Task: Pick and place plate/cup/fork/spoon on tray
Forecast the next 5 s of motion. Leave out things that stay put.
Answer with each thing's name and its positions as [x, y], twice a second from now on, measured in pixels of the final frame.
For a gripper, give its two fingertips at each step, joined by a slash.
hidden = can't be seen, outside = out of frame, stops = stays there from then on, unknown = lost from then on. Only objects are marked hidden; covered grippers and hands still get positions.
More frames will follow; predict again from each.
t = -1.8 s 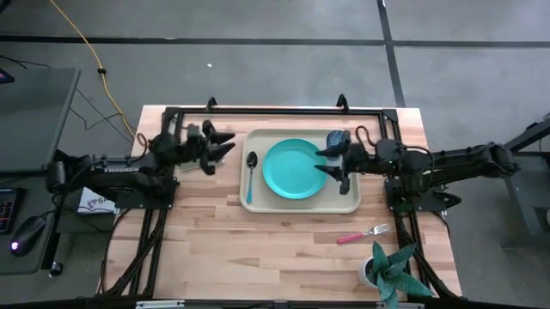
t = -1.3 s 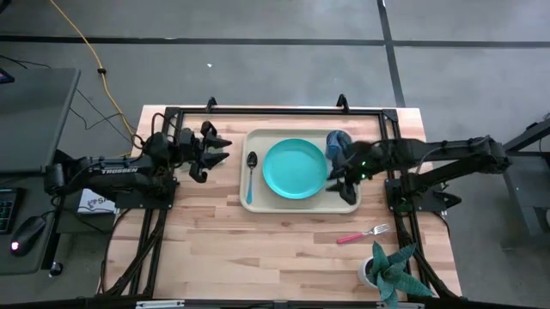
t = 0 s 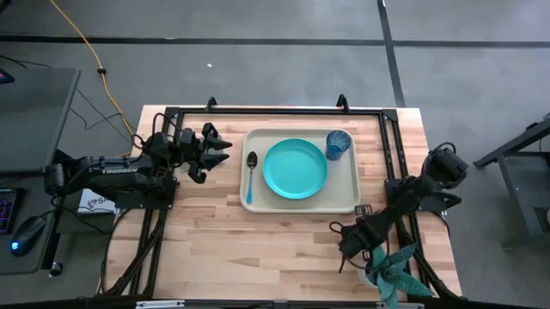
pink-handled fork: hidden hidden [361, 230] [359, 229] [357, 228] [355, 228] [355, 228] [355, 228] [353, 228] [344, 229] [343, 229]
robot's right gripper: [367, 239]/[366, 228] [363, 232]/[363, 228] [356, 226]/[356, 226] [358, 229]/[358, 229] [364, 228]/[365, 221] [361, 230]/[363, 219] [357, 230]/[359, 219] [359, 230]/[360, 224] [360, 231]/[360, 230] [348, 230]/[348, 230] [346, 228]/[346, 228]

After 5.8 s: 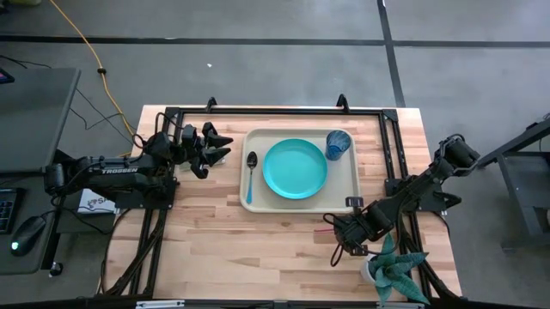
pink-handled fork: [341, 229] [333, 236] [308, 202] [297, 187] [291, 180] [283, 176] [279, 172] [279, 171] [279, 171] [280, 167] [279, 155]
robot's left gripper: [232, 140]/[231, 149] [233, 140]/[231, 148] [248, 159]/[247, 166] [262, 172]/[262, 176] [262, 172]/[263, 174] [265, 174]/[266, 177] [269, 182]/[269, 184] [271, 181]/[272, 184] [271, 180]/[271, 180] [270, 175]/[270, 175] [270, 165]/[270, 165]
robot's right gripper: [346, 229]/[346, 229] [338, 235]/[338, 235] [307, 203]/[307, 203] [301, 185]/[301, 185] [295, 178]/[295, 178] [287, 171]/[287, 171] [284, 169]/[284, 169] [283, 168]/[283, 168] stops

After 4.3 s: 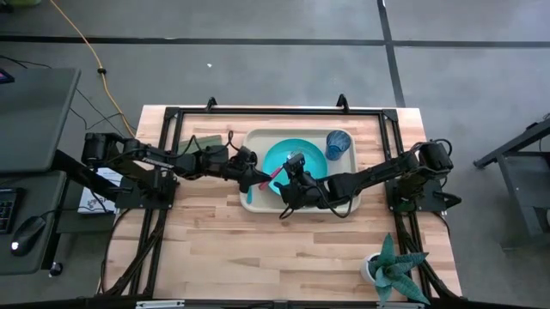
pink-handled fork: [279, 171] [280, 160] [270, 151] [255, 155] [254, 167] [259, 167] [263, 167] [265, 166] [265, 168] stops
robot's left gripper: [271, 177]/[271, 177] [270, 169]/[270, 169] [262, 155]/[262, 155] [246, 168]/[246, 168] [248, 179]/[248, 179] [260, 181]/[260, 181] [264, 179]/[264, 179] [262, 180]/[262, 180] [261, 179]/[261, 179] [260, 179]/[262, 179] [258, 174]/[261, 175]
robot's right gripper: [284, 167]/[284, 167] [283, 169]/[282, 167] [303, 165]/[303, 157] [325, 170]/[328, 161] [325, 173]/[328, 165] [325, 174]/[328, 165] [325, 178]/[328, 169] [325, 180]/[328, 171] stops

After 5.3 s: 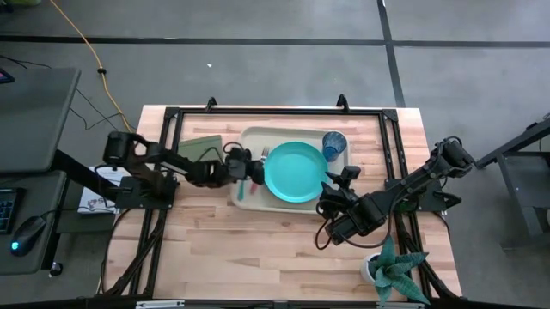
robot's left gripper: [261, 163]/[263, 164] [253, 140]/[254, 143] [225, 168]/[225, 168] [222, 169]/[222, 169] [223, 170]/[223, 170] [223, 170]/[223, 170] [223, 166]/[223, 166] stops
robot's right gripper: [322, 181]/[326, 173] [323, 180]/[326, 171] [335, 175]/[335, 175] [340, 176]/[340, 176] [340, 182]/[340, 182] [341, 176]/[341, 176] [285, 166]/[285, 166] [277, 155]/[277, 155] [273, 153]/[273, 153] [272, 151]/[272, 151] [288, 166]/[288, 166]

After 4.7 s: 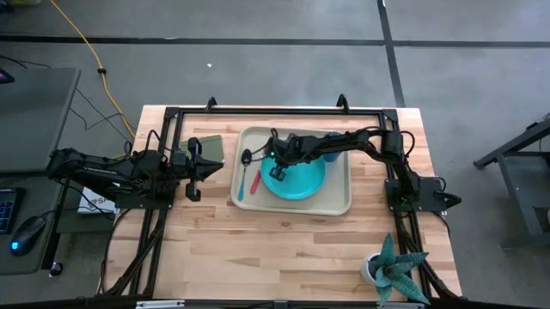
turquoise plate: [293, 169] [302, 177] stops
robot's left gripper: [223, 165]/[223, 165] [223, 165]/[223, 165] [223, 165]/[223, 165] [222, 165]/[222, 165] [223, 165]/[223, 165] [223, 165]/[223, 165] [223, 165]/[223, 165] [223, 164]/[223, 164] [222, 166]/[222, 166] [216, 174]/[216, 174] [215, 174]/[215, 174]
robot's right gripper: [278, 159]/[278, 159] [289, 167]/[289, 167] [271, 149]/[271, 149] [273, 147]/[273, 147] [270, 148]/[270, 148] [265, 147]/[265, 147] [289, 144]/[289, 144] [314, 173]/[314, 173] [325, 172]/[325, 172] [325, 171]/[325, 171] [339, 173]/[339, 173]

